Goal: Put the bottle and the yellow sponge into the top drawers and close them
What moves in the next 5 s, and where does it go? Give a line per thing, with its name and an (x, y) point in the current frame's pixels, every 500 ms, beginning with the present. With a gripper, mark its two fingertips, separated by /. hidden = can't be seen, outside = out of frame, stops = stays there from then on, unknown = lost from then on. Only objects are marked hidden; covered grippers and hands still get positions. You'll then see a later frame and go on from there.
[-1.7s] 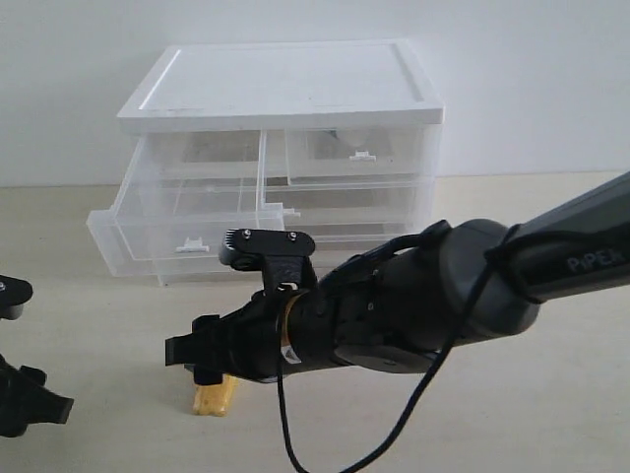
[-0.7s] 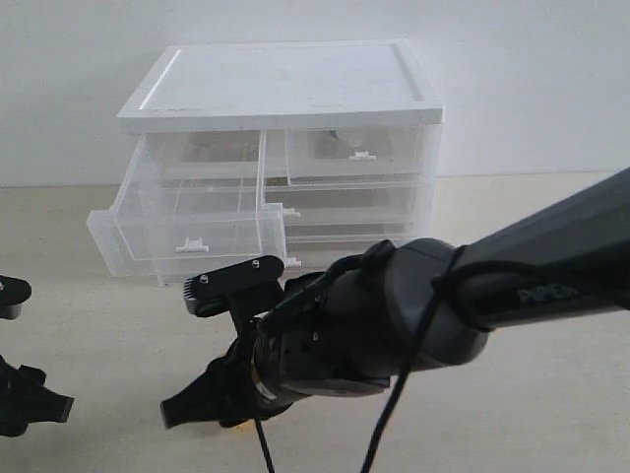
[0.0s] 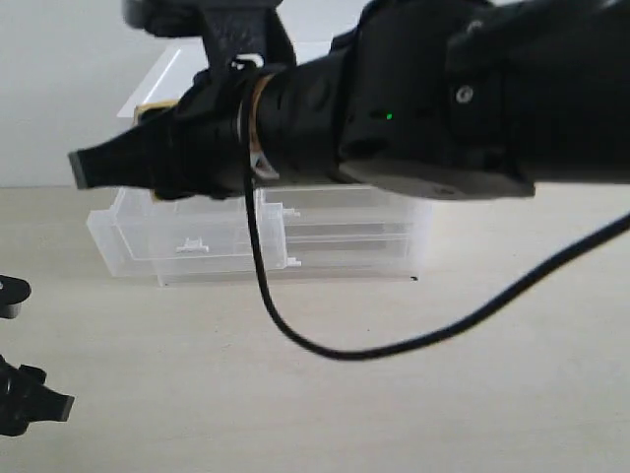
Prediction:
yellow sponge: (167, 149) (206, 198) (216, 214) (217, 207) (219, 196) (220, 194) hidden hidden hidden hidden hidden
small clear plastic drawer: (191, 215) (191, 215) (191, 215) (193, 211) (195, 207) (196, 193) (196, 193) (201, 182) (207, 170) (213, 159) (213, 159)
robot's right gripper: (132, 161)/(178, 152) (170, 157)/(221, 150) (146, 245)/(209, 222) (179, 304)/(233, 285) (187, 224)/(237, 217) (154, 136)/(207, 133) (152, 218)/(209, 203) (149, 261)/(200, 245) (160, 164)/(209, 161) (157, 150)/(203, 148) (175, 121)/(223, 118)

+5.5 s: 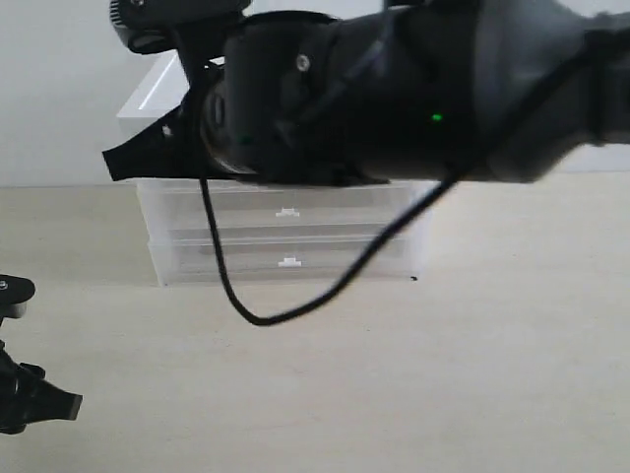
robot's left gripper: (5, 392)/(44, 400) (65, 342)/(69, 342) (9, 218)/(13, 217) outside stops
robot's right gripper: (205, 138)/(206, 138) (454, 164)/(454, 164) (601, 224)/(601, 224) (602, 230)/(602, 230) (602, 230)/(602, 230) outside outside outside outside outside outside

